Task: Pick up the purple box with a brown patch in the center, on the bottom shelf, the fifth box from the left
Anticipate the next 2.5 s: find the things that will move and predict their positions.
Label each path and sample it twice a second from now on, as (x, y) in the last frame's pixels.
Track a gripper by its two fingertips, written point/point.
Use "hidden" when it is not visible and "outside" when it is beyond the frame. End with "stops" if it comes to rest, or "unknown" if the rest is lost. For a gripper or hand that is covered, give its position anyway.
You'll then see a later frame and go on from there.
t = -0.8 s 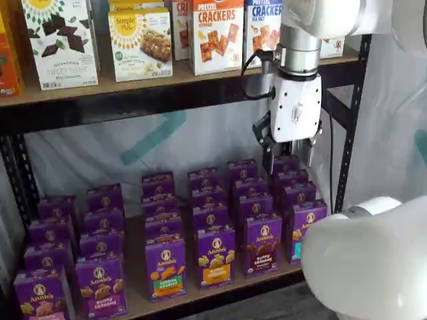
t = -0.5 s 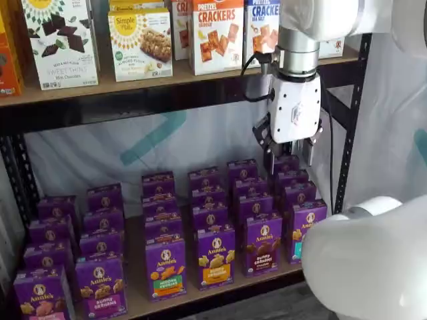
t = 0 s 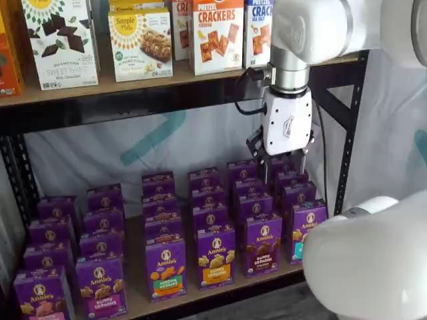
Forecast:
white two-finger gripper: (266, 184)/(302, 174) (260, 199)/(296, 191) (260, 224)/(292, 216) (253, 247)/(284, 239) (247, 256)/(278, 248) (246, 251)/(277, 243)

